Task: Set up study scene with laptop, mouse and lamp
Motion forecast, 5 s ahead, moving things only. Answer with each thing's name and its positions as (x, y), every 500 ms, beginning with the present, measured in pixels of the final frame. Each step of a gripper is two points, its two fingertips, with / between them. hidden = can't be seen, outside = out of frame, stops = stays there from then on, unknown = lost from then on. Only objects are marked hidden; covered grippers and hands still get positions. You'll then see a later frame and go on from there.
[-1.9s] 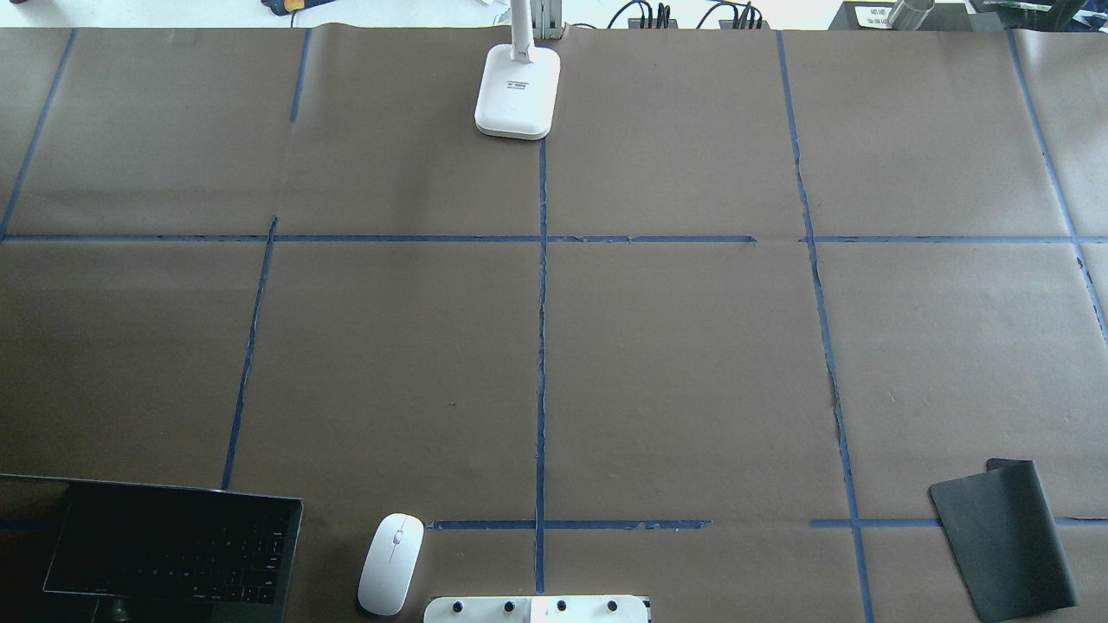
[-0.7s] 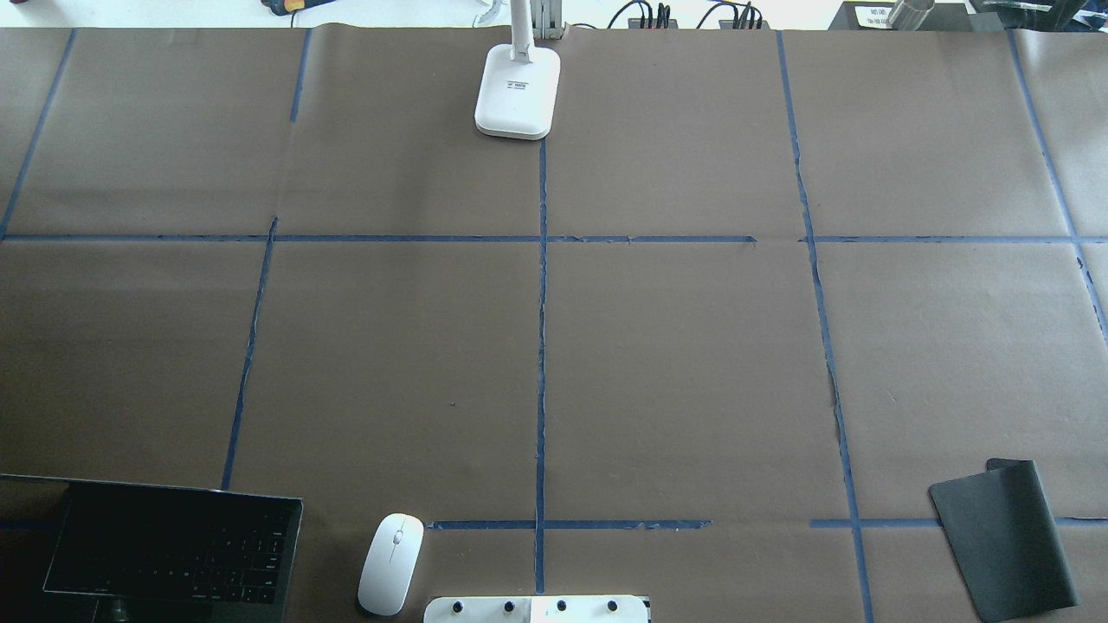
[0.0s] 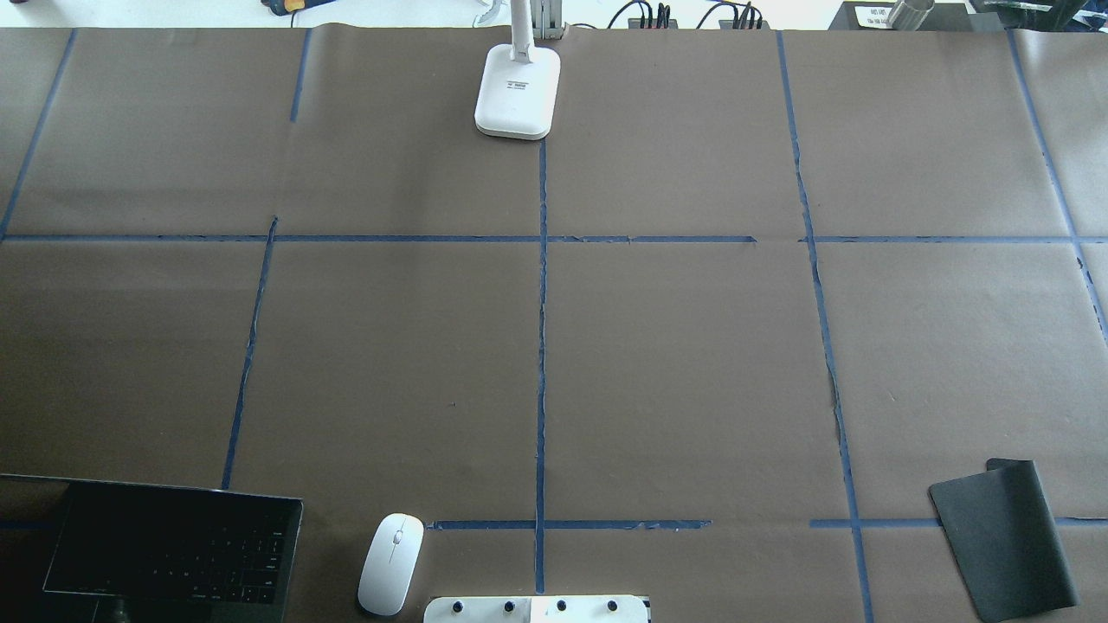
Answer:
robot's left gripper: outside outside outside outside outside outside/(56, 399) (17, 507)/(78, 420) (23, 524)/(81, 436) (45, 541)/(103, 455) (54, 543)/(108, 463) (73, 522)/(99, 484)

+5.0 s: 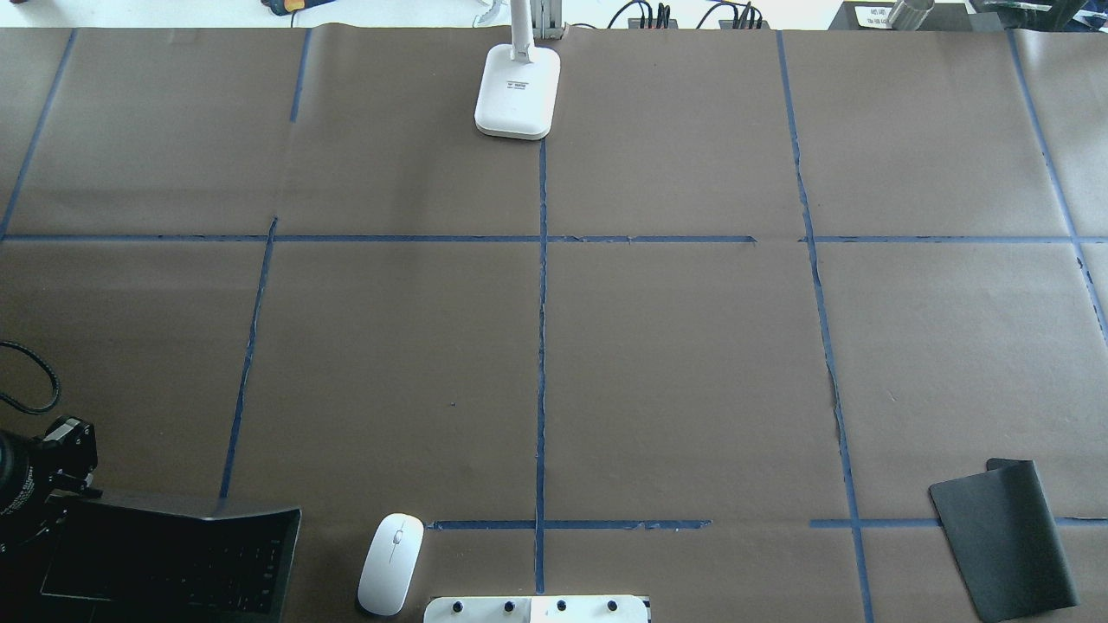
grey open laptop: (145, 576) (115, 576) (140, 467) (192, 371) (267, 301) (362, 271) (441, 250) (478, 254) (505, 256) stops
robot's left gripper: (75, 516)/(95, 488) (61, 483)/(64, 477) (83, 373)/(85, 368) (160, 256)/(161, 252) (246, 196)/(248, 193) (349, 153)/(349, 149) (437, 163)/(437, 159) (489, 170)/(488, 167) (501, 167)/(501, 163) (499, 178)/(497, 152) (497, 190)/(500, 121)

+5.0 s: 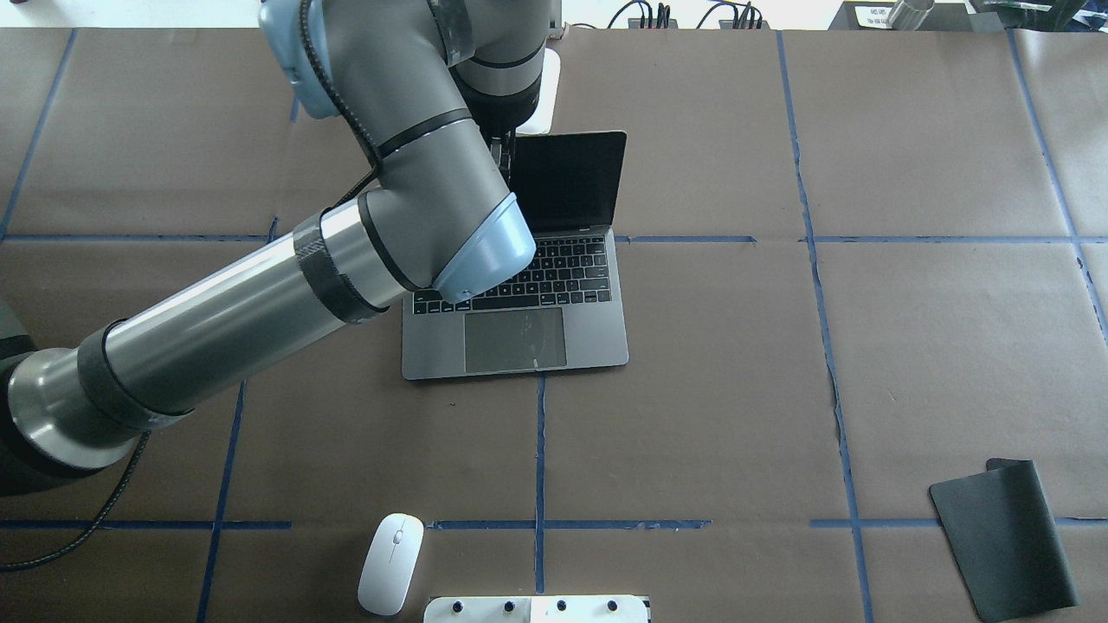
robot's left gripper: (494, 191)/(499, 121) (426, 219)/(452, 145) (350, 285)/(405, 220) (319, 347)/(390, 291) (317, 402)/(395, 355) (321, 413)/(401, 366) stops
robot's right gripper: outside outside outside (1098, 285)/outside (1061, 369)/outside (1025, 456)/(1090, 462) (1024, 506)/(1090, 506) (1022, 530)/(1088, 528) (1023, 539)/(1085, 536) (1040, 539)/(1054, 538) (1039, 533)/(1041, 533)

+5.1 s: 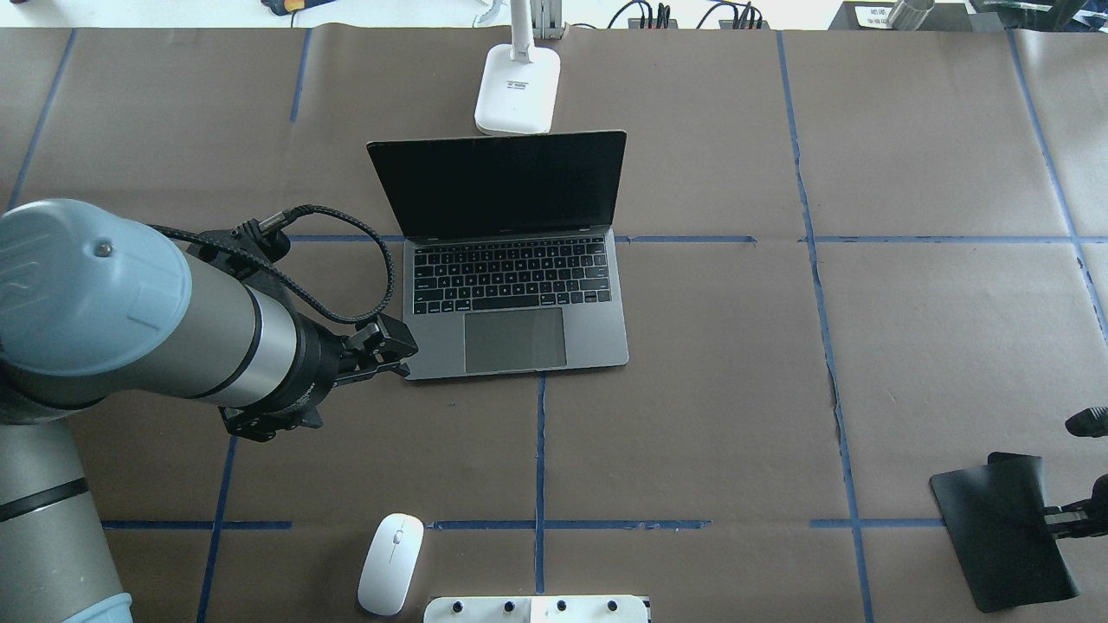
dark mouse pad: (1002, 533) (925, 476) (831, 418) (741, 353) (702, 310) (695, 301) (687, 300) stops
robot's left gripper: (321, 415)/(401, 368) (322, 415)/(401, 368) (321, 414)/(400, 367) (321, 413)/(400, 366) (322, 411)/(401, 365) (322, 411)/(402, 364) (322, 411)/(401, 364) (322, 424)/(403, 381) (309, 463)/(394, 440) (307, 532)/(388, 526) (335, 562)/(410, 560)
robot's right gripper: (1036, 531)/(1038, 531) (969, 480)/(971, 480) (865, 421)/(866, 421) (763, 348)/(764, 348) (725, 307)/(727, 307) (718, 298)/(719, 298) (712, 296)/(731, 295) (714, 277)/(769, 279) (758, 237)/(820, 243) (842, 216)/(910, 209) (930, 193)/(998, 179)

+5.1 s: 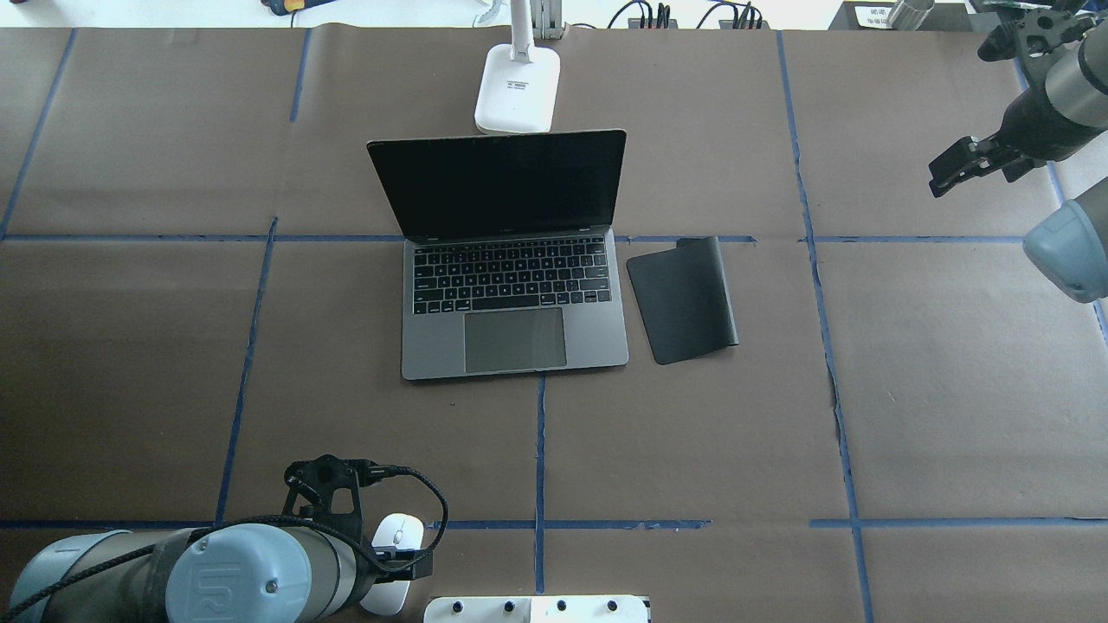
white computer mouse: (391, 564) (391, 564) (391, 564) (393, 564) (391, 556) (413, 506) (513, 401) (627, 327) (689, 303) (681, 299) (676, 302)
robot's left gripper: (339, 563)/(413, 561) (356, 570)/(427, 569) (358, 572)/(428, 572) (372, 572)/(420, 572) (370, 564)/(419, 563) (388, 516)/(438, 517) (488, 409)/(537, 406) (611, 333)/(659, 326) (665, 312)/(710, 304) (654, 307)/(697, 298) (649, 306)/(691, 298)
robot's right gripper: (935, 191)/(1003, 177) (960, 186)/(1029, 170) (962, 187)/(1031, 171) (962, 188)/(1031, 172) (965, 186)/(1034, 171) (974, 191)/(1042, 178) (1015, 207)/(1081, 193) (1057, 220)/outside stops

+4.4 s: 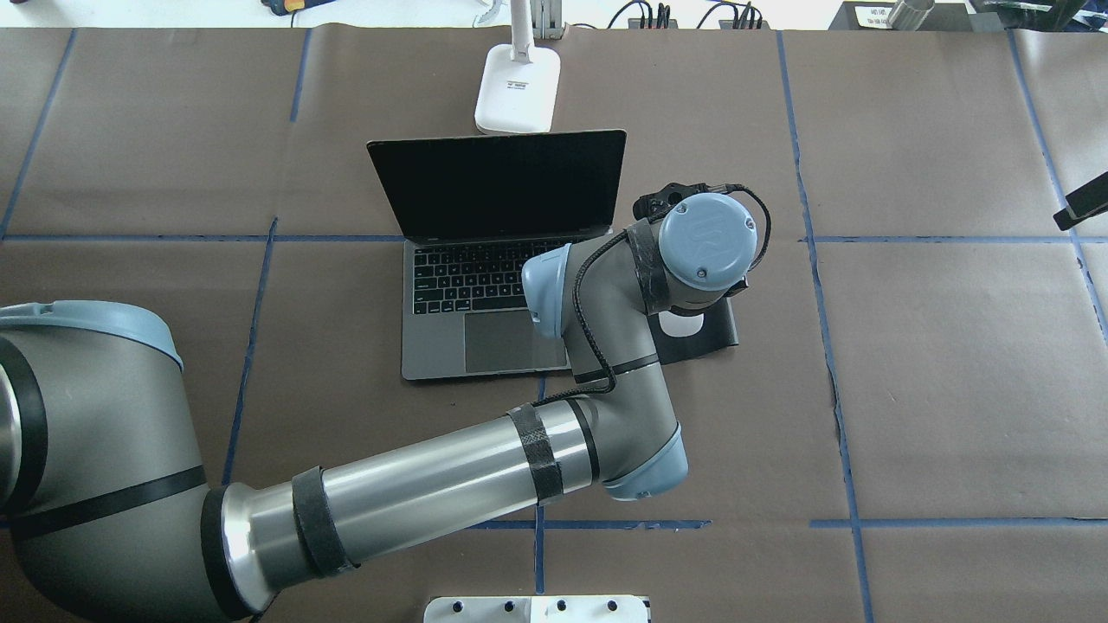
robot's left gripper: (657, 307)/(701, 299) (648, 307)/(691, 298) (642, 307)/(702, 294) (635, 289)/(699, 273) (555, 301)/(623, 284) (451, 336)/(523, 324) (342, 328)/(419, 329) (233, 301)/(308, 309) (82, 259)/(155, 274) outside outside
robot's right gripper: (1062, 223)/outside (1063, 224)/outside (1062, 223)/outside (1066, 222)/outside (1087, 213)/outside (1103, 225)/outside outside outside outside stops

